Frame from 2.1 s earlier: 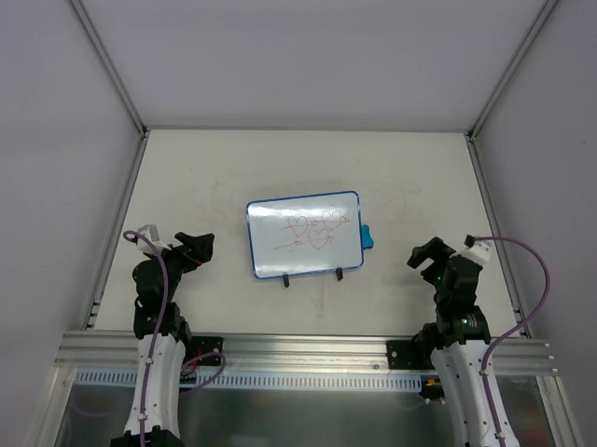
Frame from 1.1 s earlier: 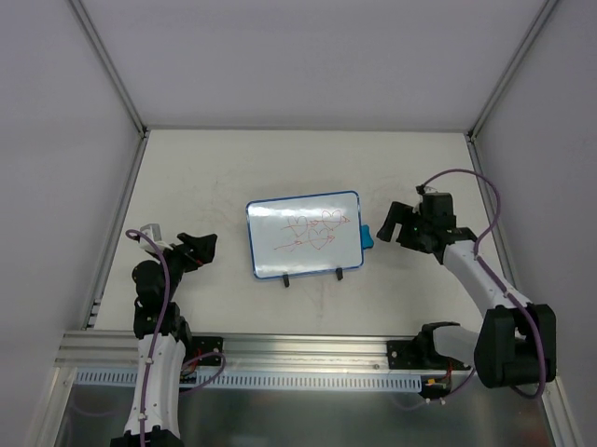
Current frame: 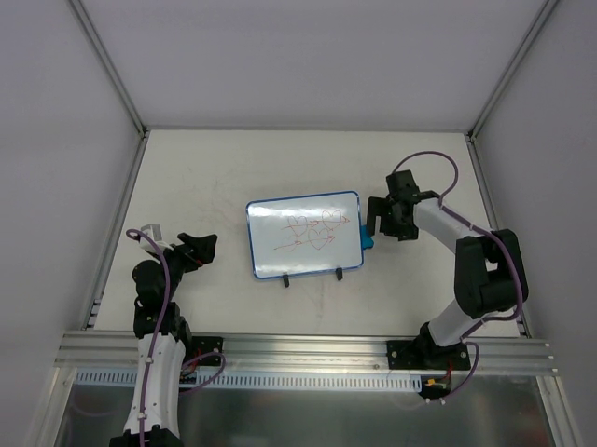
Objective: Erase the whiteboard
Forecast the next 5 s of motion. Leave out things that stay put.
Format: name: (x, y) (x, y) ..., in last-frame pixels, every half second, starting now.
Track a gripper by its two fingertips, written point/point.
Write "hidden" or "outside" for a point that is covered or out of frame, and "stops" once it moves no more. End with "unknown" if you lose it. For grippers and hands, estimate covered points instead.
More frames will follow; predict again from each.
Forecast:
blue bone-shaped eraser: (366, 237) (367, 236) (377, 233) (381, 232) (381, 232) (381, 232) (380, 232) (381, 229) (387, 218) stops
robot's left gripper: (193, 242)/(214, 235) (193, 242)/(215, 235) (193, 243)/(215, 235) (193, 243)/(215, 235) (194, 242)/(215, 235) (195, 241)/(217, 235) (197, 240)/(219, 236) (202, 240)/(223, 236) (215, 236)/(231, 235) (231, 235)/(238, 231) (241, 217)/(246, 216)
robot's right gripper: (369, 235)/(398, 238) (368, 235)/(397, 238) (384, 231)/(412, 238) (382, 226)/(409, 230) (376, 231)/(398, 232) (372, 231)/(391, 231) (373, 230)/(387, 230) (377, 230)/(383, 230) (387, 214)/(393, 214) (386, 219)/(392, 219) (389, 222)/(395, 222)

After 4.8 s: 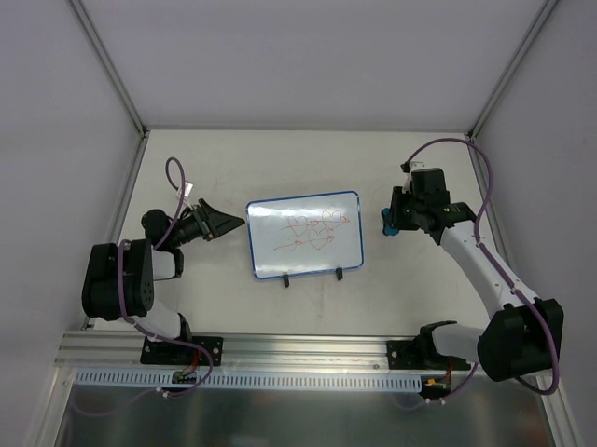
blue bone-shaped eraser: (390, 222) (393, 220) (389, 222) (385, 224) (366, 226) (332, 226) (307, 219) (309, 209) (322, 207) (337, 207) (351, 211)
robot's left gripper: (239, 222)/(244, 220) (255, 214)/(258, 214) (264, 218)/(265, 219) stops
robot's right gripper: (388, 220)/(394, 220) (391, 219)/(397, 219) (388, 222)/(394, 222) (384, 223)/(389, 223) (364, 225)/(370, 224) (333, 227)/(338, 224) (306, 223)/(311, 220) (308, 202)/(314, 200) (324, 203)/(329, 201) (332, 204)/(338, 203) (351, 210)/(357, 211)

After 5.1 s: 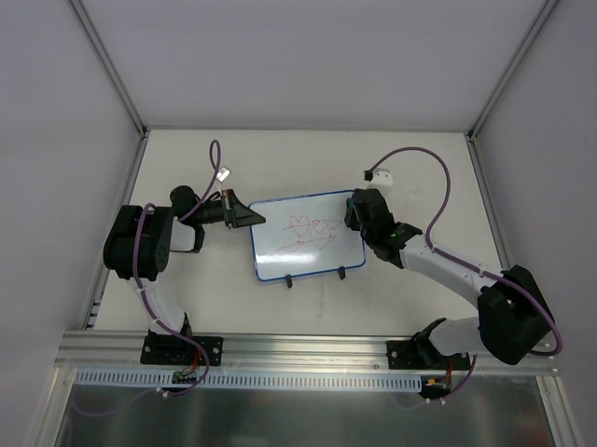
blue bone-shaped eraser: (354, 212) (335, 210) (301, 222) (276, 242) (267, 248) (282, 235) (320, 219) (352, 218) (357, 222) (317, 235) (276, 251)
robot's right gripper: (351, 210)/(357, 211) (332, 208)/(338, 207) (300, 220)/(305, 218) (277, 242)/(281, 238) (273, 252)/(276, 247) (279, 239)/(283, 235) (319, 212)/(325, 211) (356, 219)/(362, 220) (355, 219)/(361, 220) (316, 221)/(322, 220) (280, 251)/(285, 247)

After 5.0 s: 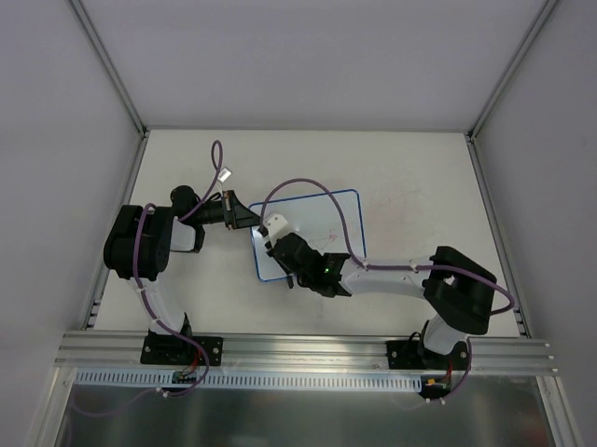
blue bone-shaped eraser: (276, 251) (274, 256) (281, 253) (309, 239) (345, 229) (350, 228) (331, 236) (313, 250) (302, 262) (315, 260) (382, 235)
robot's right gripper: (280, 251)/(285, 247) (274, 261)/(278, 256) (286, 250)/(290, 247) (309, 233)/(315, 232) (346, 227)/(351, 228) (349, 227)/(354, 228) (329, 234)/(335, 233) (308, 250)/(313, 248) (300, 261)/(305, 258) (314, 256)/(319, 253) (386, 233)/(391, 234)

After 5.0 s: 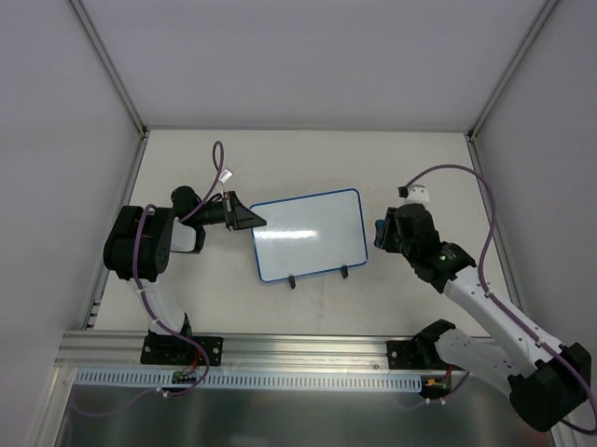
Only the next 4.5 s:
blue bone-shaped eraser: (382, 234) (388, 251) (386, 255) stops
robot's left gripper: (267, 222)/(267, 222) (267, 222)/(267, 222) (267, 222)/(267, 222) (267, 223)/(267, 223) (267, 223)/(267, 224) (258, 222)/(260, 224) (230, 228)/(238, 227) (192, 213)/(214, 217) (191, 235)/(213, 232) (195, 240)/(217, 237)
robot's right gripper: (380, 232)/(386, 233) (387, 249)/(392, 251) (384, 253)/(391, 255) (378, 249)/(399, 254) (379, 242)/(401, 247) (381, 240)/(403, 245) (380, 232)/(410, 239) (391, 226)/(422, 231) (395, 243)/(426, 246) (393, 249)/(423, 253)

